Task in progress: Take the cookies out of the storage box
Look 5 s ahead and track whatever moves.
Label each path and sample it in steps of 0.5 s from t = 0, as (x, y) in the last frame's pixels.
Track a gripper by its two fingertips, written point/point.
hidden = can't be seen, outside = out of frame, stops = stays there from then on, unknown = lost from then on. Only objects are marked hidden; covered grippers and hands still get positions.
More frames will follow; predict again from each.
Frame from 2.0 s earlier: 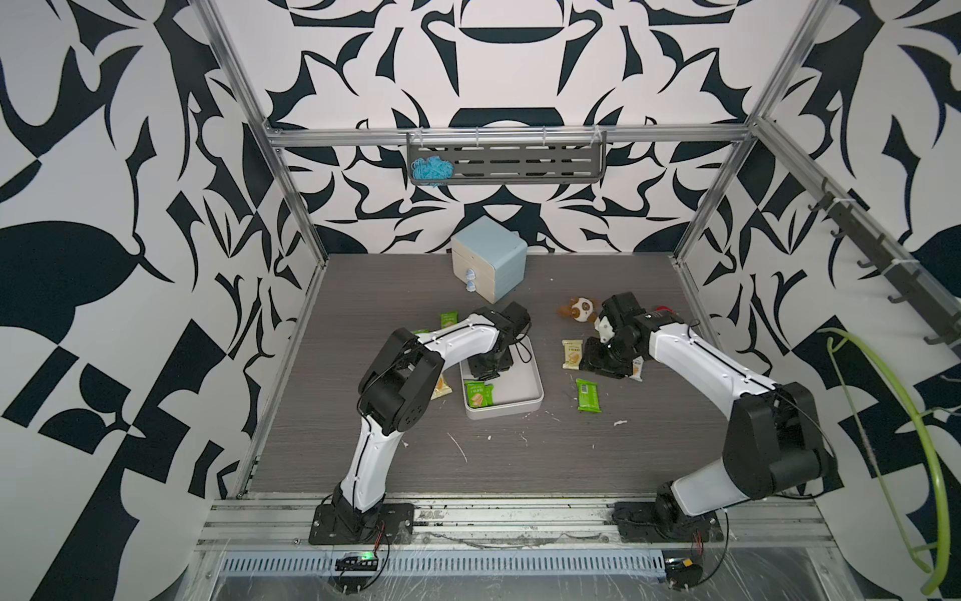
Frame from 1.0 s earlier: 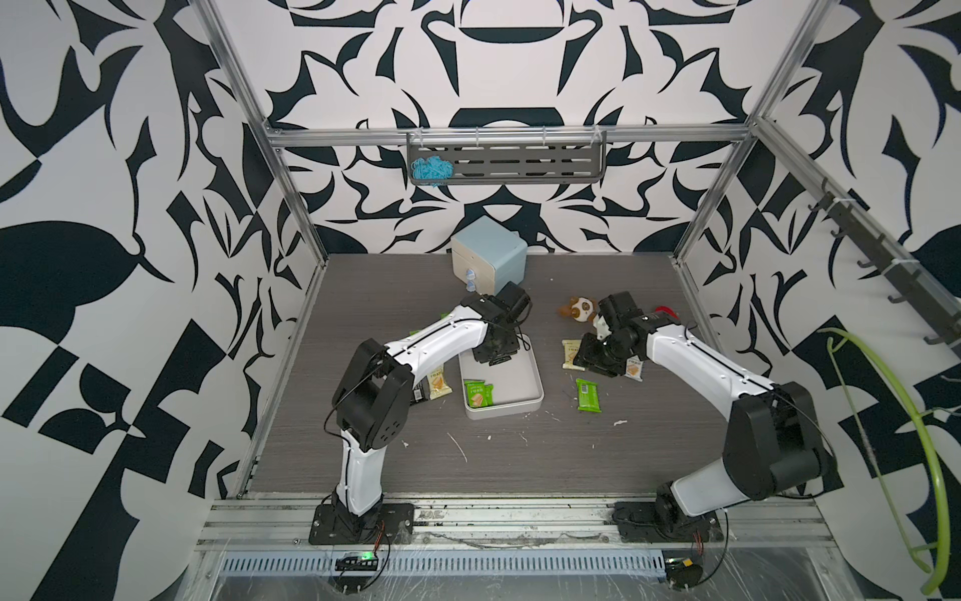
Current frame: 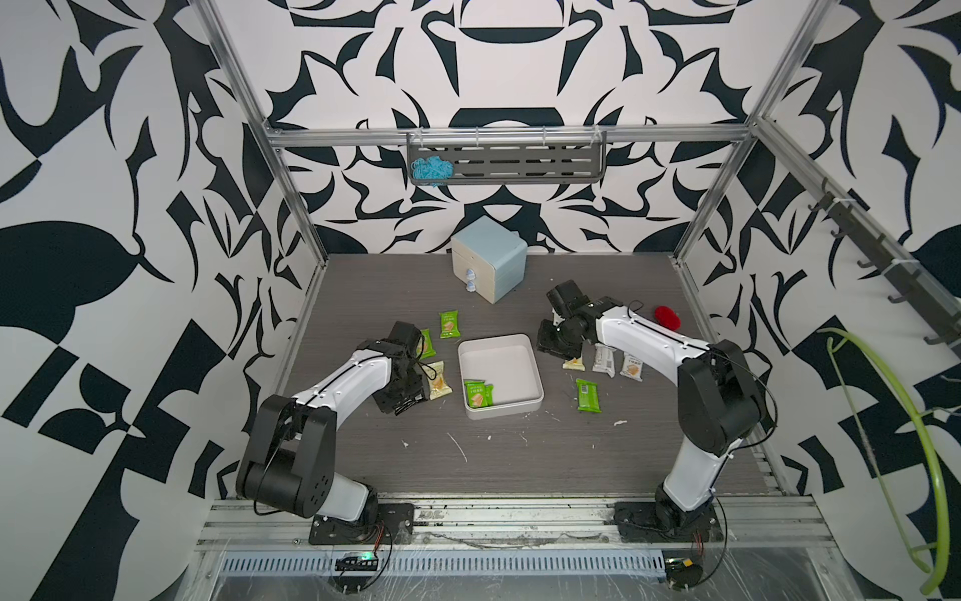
robot's left gripper: (394, 405)/(409, 395) (386, 405)/(401, 395) (382, 398)/(405, 384) (422, 386)/(447, 375) (468, 384)/(494, 377) (476, 390)/(502, 384) (481, 390)/(506, 384) (484, 384)/(510, 379) (467, 392)/(494, 389) (470, 396)/(494, 393) (476, 395)/(493, 394)
robot's right gripper: (536, 348)/(550, 352) (540, 347)/(555, 352) (544, 352)/(559, 357) (548, 359)/(563, 364) (555, 367)/(570, 371) (566, 362)/(582, 367) stops

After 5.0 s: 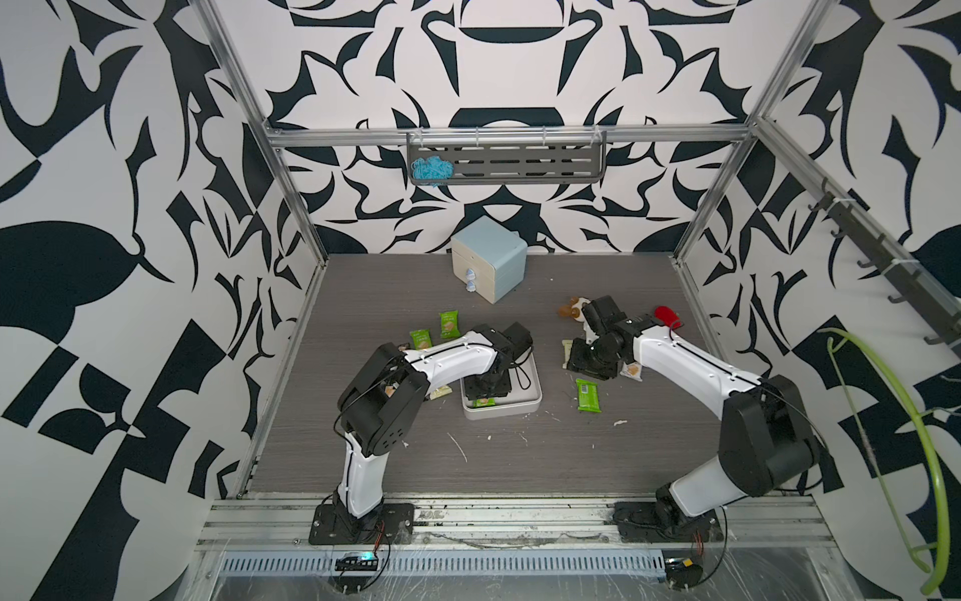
green cookie packet: (479, 394) (486, 383) (443, 359) (387, 375) (380, 371) (378, 371) (377, 370) (377, 370) hidden hidden hidden
robot's left gripper: (476, 395)/(493, 394) (479, 378)/(496, 375) (432, 354)/(450, 348) (375, 377)/(391, 366) (369, 372)/(385, 362) (367, 368)/(389, 355) (408, 351)/(431, 338) (464, 371)/(490, 363) (470, 385)/(496, 380) (472, 394)/(500, 392) (474, 400)/(500, 398)
robot's right gripper: (568, 368)/(583, 372) (567, 365)/(582, 370) (557, 360)/(572, 365) (548, 348)/(563, 353) (553, 349)/(567, 354) (559, 351)/(573, 356) (562, 357)/(577, 362) (567, 367)/(583, 372) stops

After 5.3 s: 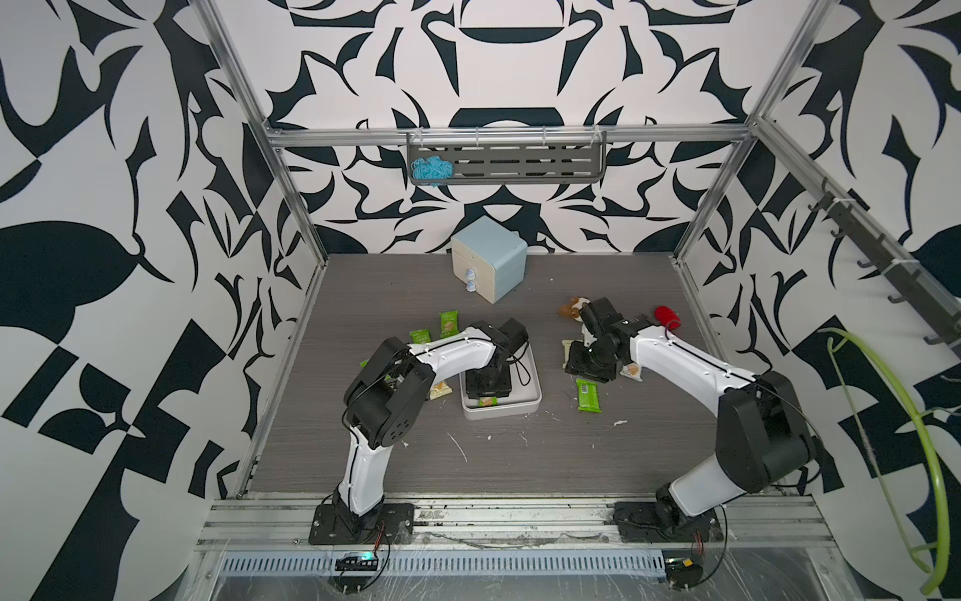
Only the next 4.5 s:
green cookie packet: (488, 394) (495, 382) (487, 370) (459, 391) (434, 426) stops
robot's left gripper: (479, 397)/(498, 396) (489, 379)/(507, 378) (488, 361)/(506, 359) (441, 388)/(462, 384) (424, 421)/(443, 416) (423, 421)/(448, 415) (372, 342)/(400, 334) (358, 330)/(393, 325) (351, 343)/(388, 334) (356, 348)/(393, 341)
robot's right gripper: (566, 371)/(583, 375) (570, 369)/(587, 374) (572, 368)/(589, 373) (571, 363)/(588, 368) (575, 359)/(591, 364) (588, 354)/(605, 360) (630, 354)/(648, 356) (622, 353)/(660, 358) (619, 346)/(657, 351) (617, 346)/(655, 350)

